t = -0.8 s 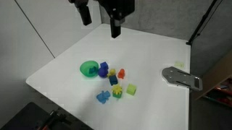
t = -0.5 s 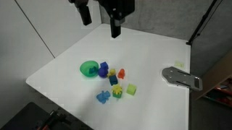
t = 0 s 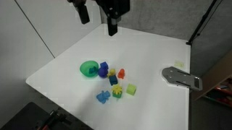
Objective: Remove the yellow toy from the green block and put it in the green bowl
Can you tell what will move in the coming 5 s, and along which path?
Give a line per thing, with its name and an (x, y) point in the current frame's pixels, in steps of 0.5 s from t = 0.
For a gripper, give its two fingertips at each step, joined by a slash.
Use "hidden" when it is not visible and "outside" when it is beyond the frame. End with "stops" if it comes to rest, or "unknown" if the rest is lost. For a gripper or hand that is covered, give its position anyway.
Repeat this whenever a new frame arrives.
yellow spiky toy: (117, 89) (117, 89) (117, 89) (117, 89) (117, 89) (117, 89) (117, 89) (117, 89) (116, 89) (117, 88) (114, 79)
gripper: (112, 36)/(87, 25) (103, 24)/(82, 17) (106, 41)/(89, 35) (108, 58)/(94, 52) (115, 74)/(101, 67) (120, 90)/(108, 82) (122, 94)/(111, 87) (121, 91)/(111, 84) (120, 93)/(112, 87) (119, 91)/(114, 88) (116, 81)/(112, 79)

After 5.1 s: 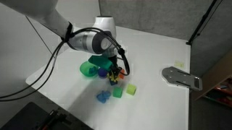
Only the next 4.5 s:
yellow spiky toy: (114, 78) (104, 74) (95, 70) (87, 67) (86, 70) stops
gripper: (115, 79)/(111, 77) (101, 62)/(97, 61) (90, 63)/(86, 62) (89, 67)/(83, 66) (91, 65)/(81, 64) (99, 59)/(89, 56) (108, 55)/(96, 50) (113, 49)/(97, 45) (108, 36)/(90, 31) (101, 28)/(82, 21)

